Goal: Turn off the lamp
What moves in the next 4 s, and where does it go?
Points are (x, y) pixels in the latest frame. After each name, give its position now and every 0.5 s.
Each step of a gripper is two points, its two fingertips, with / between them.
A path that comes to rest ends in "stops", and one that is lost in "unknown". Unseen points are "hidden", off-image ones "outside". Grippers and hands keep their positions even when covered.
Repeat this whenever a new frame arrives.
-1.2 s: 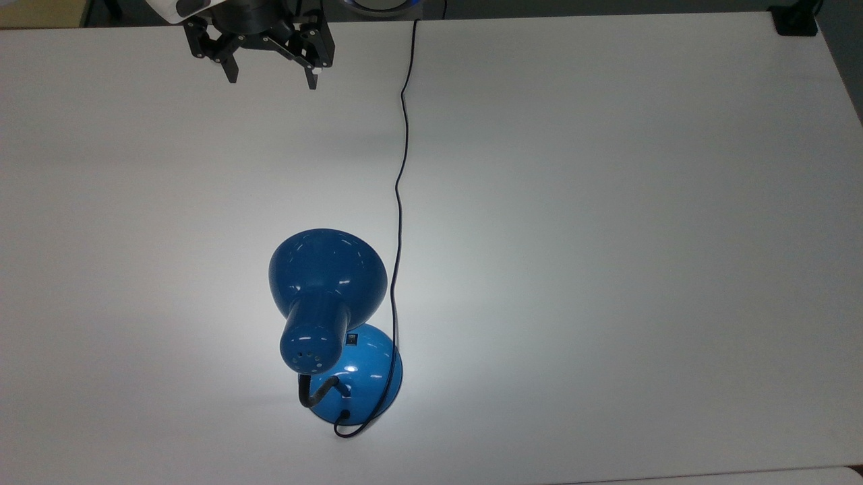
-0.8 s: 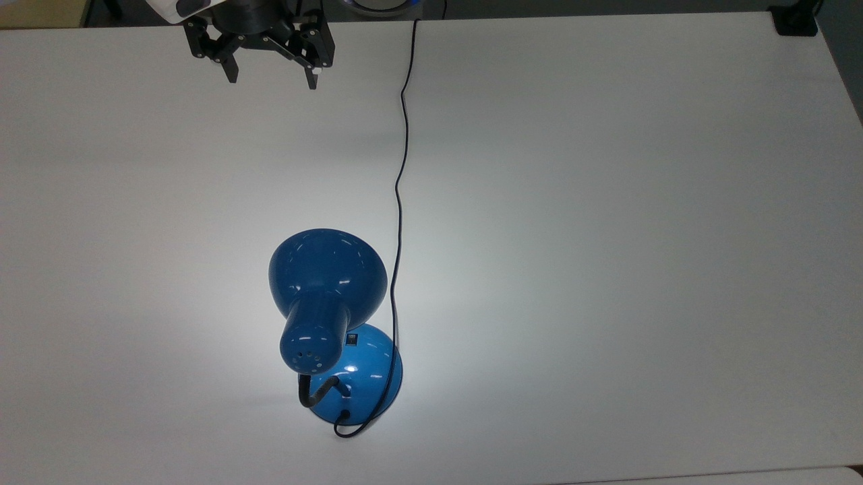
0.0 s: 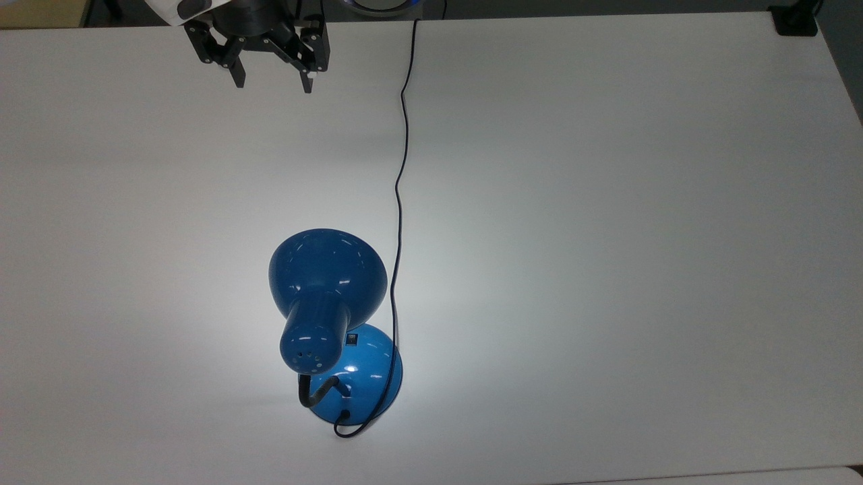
black robot gripper: (240, 86)/(307, 92) (282, 154)/(289, 154) (296, 235)/(303, 235) (322, 287)/(329, 287) (338, 318)/(345, 318) (344, 330)/(351, 330) (346, 335)/(353, 335) (350, 316)/(356, 316) (332, 223)/(348, 224)

